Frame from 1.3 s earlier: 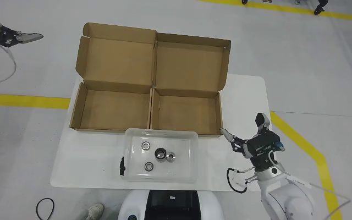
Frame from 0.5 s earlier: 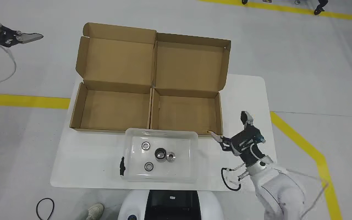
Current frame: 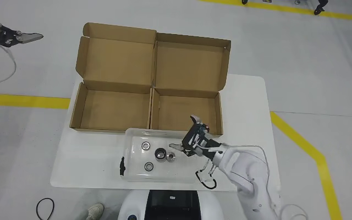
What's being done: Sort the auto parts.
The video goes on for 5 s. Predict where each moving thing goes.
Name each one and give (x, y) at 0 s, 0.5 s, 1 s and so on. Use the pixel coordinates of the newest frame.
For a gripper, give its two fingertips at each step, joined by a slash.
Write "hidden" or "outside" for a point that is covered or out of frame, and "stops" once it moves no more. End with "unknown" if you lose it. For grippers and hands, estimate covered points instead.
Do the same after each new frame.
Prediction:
large dark splined metal sleeve: (161, 155) (161, 155) (161, 155) (161, 155) hidden hidden hidden hidden (147, 148) (146, 124) (144, 100)
robot's right gripper: (170, 149)/(191, 117) (162, 155)/(180, 121) (160, 161)/(175, 124) (152, 180)/(160, 143) (158, 175)/(166, 142) (157, 171)/(162, 142) (157, 168)/(162, 144) (156, 161)/(158, 151) (145, 157)/(147, 145) (139, 135)/(142, 120) (139, 110)/(143, 91)

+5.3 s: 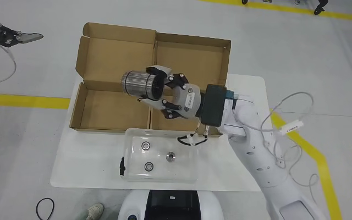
large dark splined metal sleeve: (143, 85) (145, 94) (152, 101) (165, 104) (169, 103) hidden hidden (169, 113) stops
robot's right gripper: (141, 102)/(145, 80) (143, 104)/(147, 83) (150, 113)/(154, 97) (161, 112)/(165, 101) (165, 111)/(170, 102) (164, 117)/(169, 109) (161, 121)/(172, 102) (152, 132)/(164, 103) (151, 164)/(159, 129) (161, 172)/(168, 140) (166, 173)/(173, 145)

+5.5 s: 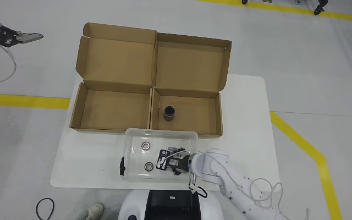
small silver metal cylinder: hidden hidden hidden (147, 126) (139, 105) (140, 91) (142, 82) (153, 88) (173, 90) (187, 103) hidden
robot's right gripper: (166, 173)/(172, 150) (167, 162)/(168, 157) (157, 154)/(158, 149) (143, 134)/(145, 128) (131, 107)/(133, 99) (130, 89)/(132, 79) (137, 93)/(140, 83) (148, 94)/(152, 86) (169, 93)/(172, 88) (182, 105)/(185, 101) (184, 114)/(187, 111)

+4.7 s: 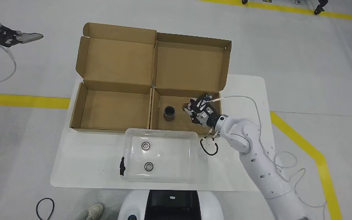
small silver metal cylinder: (189, 107) hidden hidden hidden (185, 116) stops
robot's right gripper: (184, 109)/(187, 106) (182, 116)/(185, 113) (178, 121)/(185, 111) (172, 118)/(182, 104) (152, 140)/(160, 119) (142, 153)/(149, 130) (143, 153)/(150, 128) (143, 153)/(149, 129) (142, 160)/(146, 145) (143, 161)/(147, 145) (141, 159)/(145, 142)

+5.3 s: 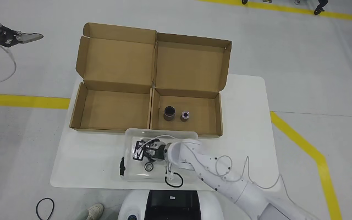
round metal bearing: hidden hidden hidden (131, 123) (126, 104) (121, 86) (126, 88) (133, 96) (136, 102) hidden hidden
robot's right gripper: (141, 156)/(144, 144) (139, 148)/(140, 144) (130, 147)/(132, 142) (126, 130)/(128, 124) (115, 109)/(117, 102) (114, 93)/(117, 85) (114, 93)/(117, 85) (126, 103)/(129, 97) (131, 107)/(133, 102) (125, 117)/(126, 113) (121, 120)/(123, 116)

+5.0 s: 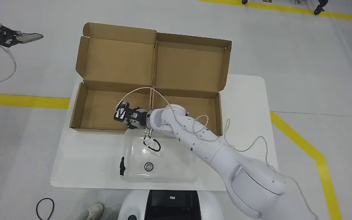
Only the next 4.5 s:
robot's right gripper: (121, 120)/(123, 116) (122, 118)/(126, 110) (111, 121)/(118, 100) (96, 128)/(104, 100) (106, 151)/(114, 116) (133, 172)/(137, 140) (145, 182)/(147, 154) (146, 181)/(148, 158) (143, 178)/(145, 153) (146, 181)/(146, 155)

